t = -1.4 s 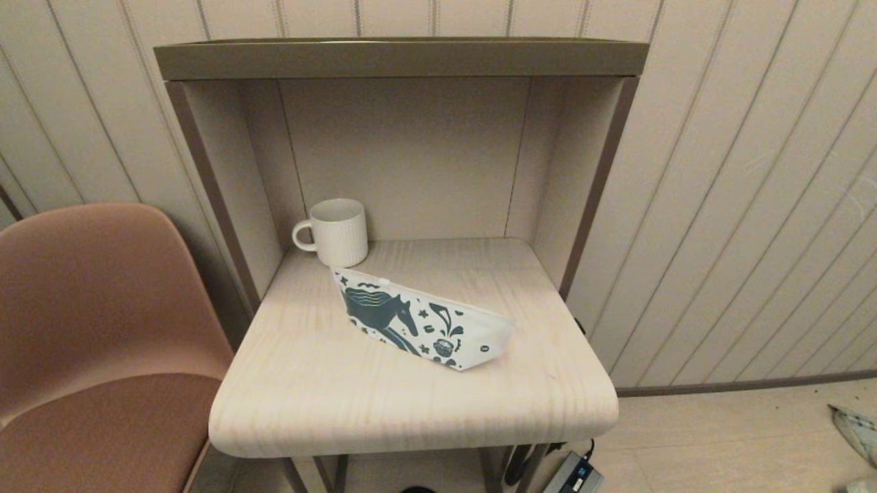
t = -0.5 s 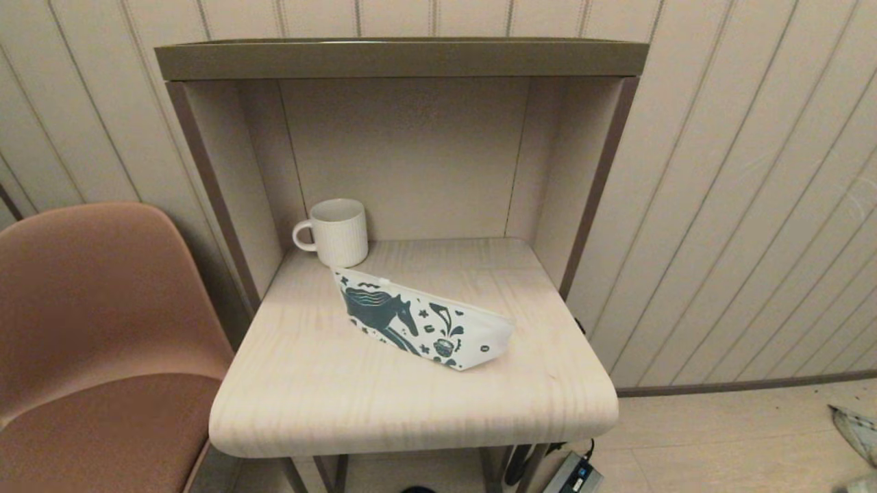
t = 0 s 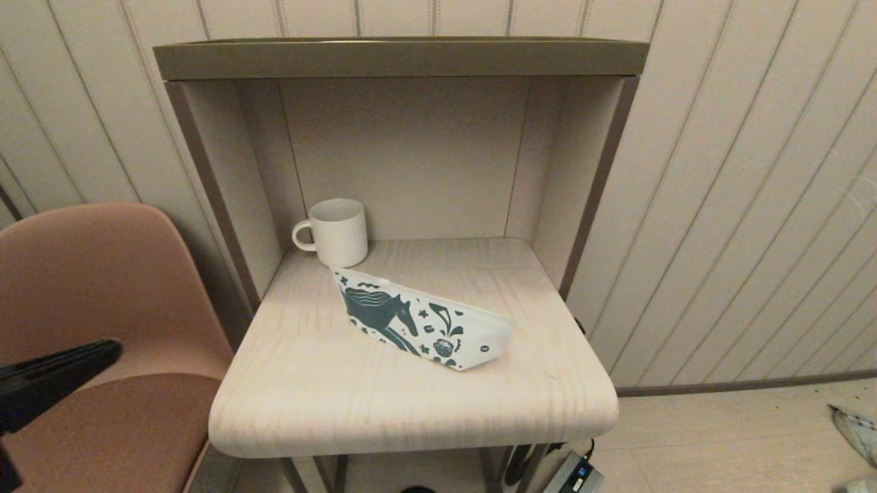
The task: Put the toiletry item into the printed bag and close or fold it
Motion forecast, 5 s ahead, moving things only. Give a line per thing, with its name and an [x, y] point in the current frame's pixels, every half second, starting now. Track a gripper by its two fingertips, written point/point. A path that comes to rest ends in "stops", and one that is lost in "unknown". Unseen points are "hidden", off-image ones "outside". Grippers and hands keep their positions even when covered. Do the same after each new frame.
white horse-print zip pouch: [421, 322] [421, 322] [421, 322] [421, 322] [422, 322] [423, 323] [427, 323] [430, 323] [429, 318] [412, 301] [404, 285]
robot's left gripper: [118, 343]/[119, 344] [261, 299]/[288, 325] [303, 275]/[333, 312] [326, 281]/[348, 328] [340, 271]/[359, 318] [363, 273]/[381, 321] [376, 274]/[394, 324] [379, 280]/[393, 319] [384, 300]/[385, 301] [376, 297]/[376, 298] [358, 283]/[359, 285]

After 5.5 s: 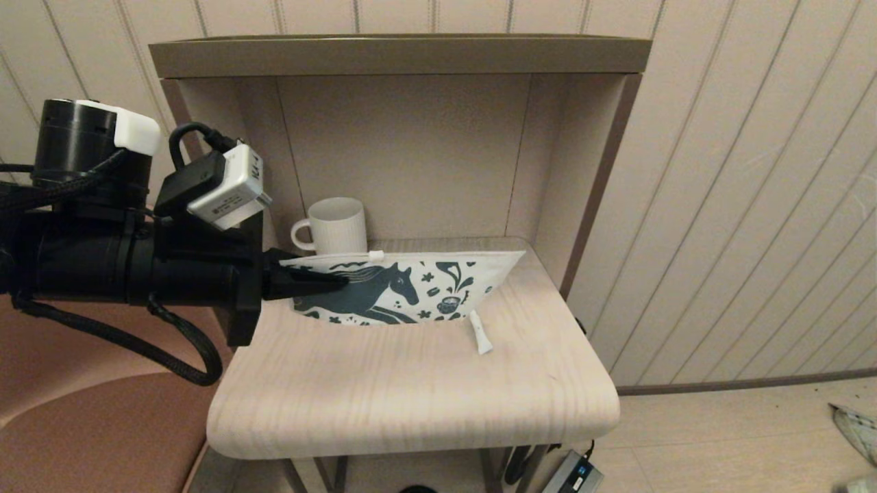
white horse-print zip pouch: [399, 286] [426, 318] [437, 305] [442, 301] [448, 313] [464, 332] [471, 338] stops
robot's left gripper: [348, 274]/[349, 276] [369, 296]/[369, 298] [393, 287]/[393, 289] [403, 282]/[403, 284] [401, 292]/[401, 293] [411, 307]/[411, 308] [417, 311]/[417, 312] stops
robot's right gripper: outside outside outside outside [851, 154]/[851, 155] [588, 279]/[589, 270] [523, 286]/[523, 284] [472, 274]/[473, 272] [460, 301]/[466, 271] [445, 326]/[455, 274] [447, 340]/[456, 280]

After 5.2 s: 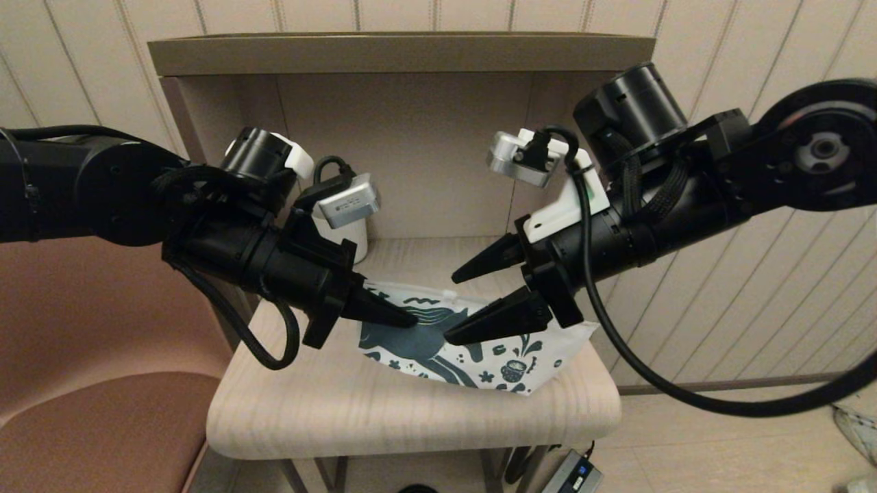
robot's right gripper: [446, 342]/[456, 280] [443, 332]/[451, 285] [448, 312]/[449, 310] [449, 312]/[450, 306] [449, 314]/[449, 312] [446, 303]/[447, 301] [444, 298]/[444, 296] [448, 293]/[449, 291] [446, 308]/[452, 280] [438, 321]/[448, 275] [436, 333]/[447, 279]

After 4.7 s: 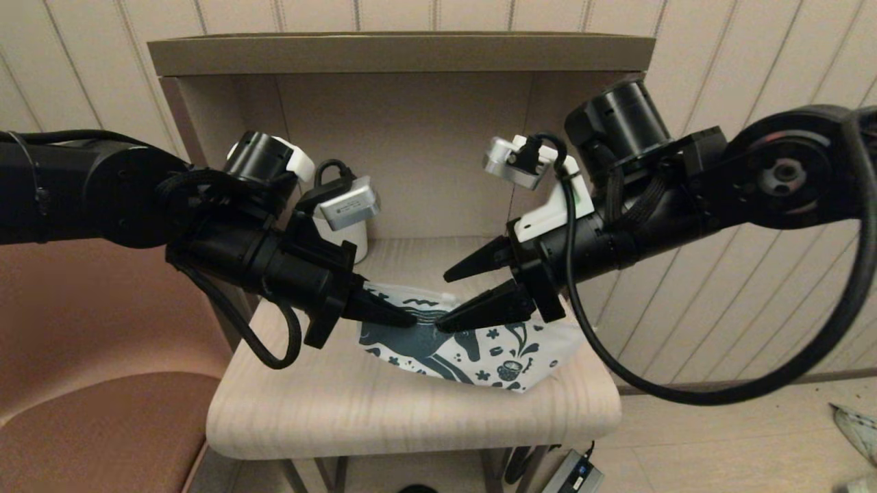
white horse-print zip pouch: [467, 340] [466, 338] [468, 339] [469, 340] [465, 338] [461, 336] [455, 334] [448, 323] stops
robot's left gripper: [415, 316]/[415, 317] [414, 314]/[414, 316] [414, 313]/[414, 315] [413, 312]/[413, 314] [406, 305]/[407, 307] [398, 297]/[398, 299] [391, 293]/[391, 295] [391, 295]/[392, 296] [397, 297]/[398, 298] [404, 302]/[405, 304] [404, 303]/[404, 304]
robot's right gripper: [437, 328]/[448, 278] [436, 332]/[446, 283] [441, 311]/[442, 307] [448, 316]/[448, 313] [482, 320]/[483, 317] [526, 317]/[526, 314] [554, 328]/[554, 324] [527, 314]/[527, 311] [500, 315]/[501, 311] [489, 315]/[490, 311] [502, 321]/[503, 315]

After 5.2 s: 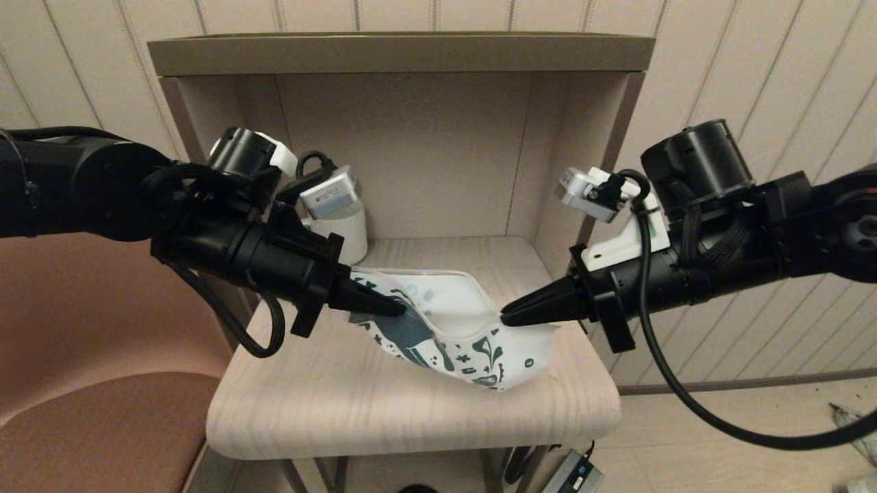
white horse-print zip pouch: [454, 329] [456, 330] [456, 331] [450, 326] [398, 291] [341, 265] [333, 268] stops
robot's left gripper: [404, 305]/[404, 306] [404, 305]/[404, 307] [404, 304]/[404, 305] [403, 308]/[403, 309] [342, 268]/[342, 269] [289, 253]/[289, 254] [279, 257]/[279, 258] [280, 262]/[280, 263] stops
robot's right gripper: [505, 319]/[505, 317] [514, 312]/[514, 310] [514, 328]/[515, 310] [508, 324]/[512, 283] [549, 298]/[559, 265] [537, 327]/[554, 307] [512, 331]/[520, 325] [491, 333]/[493, 332] [483, 329]/[485, 328] [468, 346]/[499, 326] [455, 354]/[499, 326]

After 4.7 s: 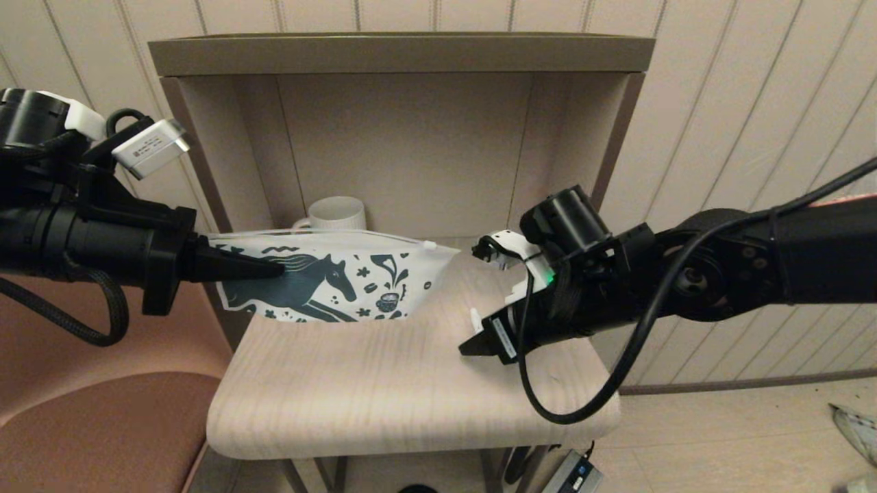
white horse-print zip pouch: [330, 275] [332, 273] [335, 270] [341, 274] [372, 286] [406, 293] [417, 296] [419, 300] [417, 303] [418, 310] [425, 322]
small white toothpaste tube: [480, 331] [480, 331] [473, 329] [479, 311] [547, 234] [535, 225] [484, 272] [467, 294] [455, 299] [447, 299] hidden
robot's left gripper: [280, 264]/[280, 265] [281, 264]/[281, 265] [283, 260]/[283, 261] [285, 260]/[285, 261] [316, 267]/[316, 268] [370, 275]/[370, 276] [385, 277]/[386, 278] [385, 280]/[385, 282] [385, 288]/[385, 289] [394, 302]/[394, 304] [394, 306]/[395, 308]
robot's right gripper: [463, 351]/[500, 327] [457, 354]/[497, 328] [479, 345]/[481, 343] [490, 330]/[492, 329] [574, 253]/[576, 252] [560, 220]/[562, 220] [501, 294]/[503, 293] [486, 312]/[488, 311] [465, 313]/[468, 312] [444, 314]/[463, 308] [452, 305]/[454, 304]

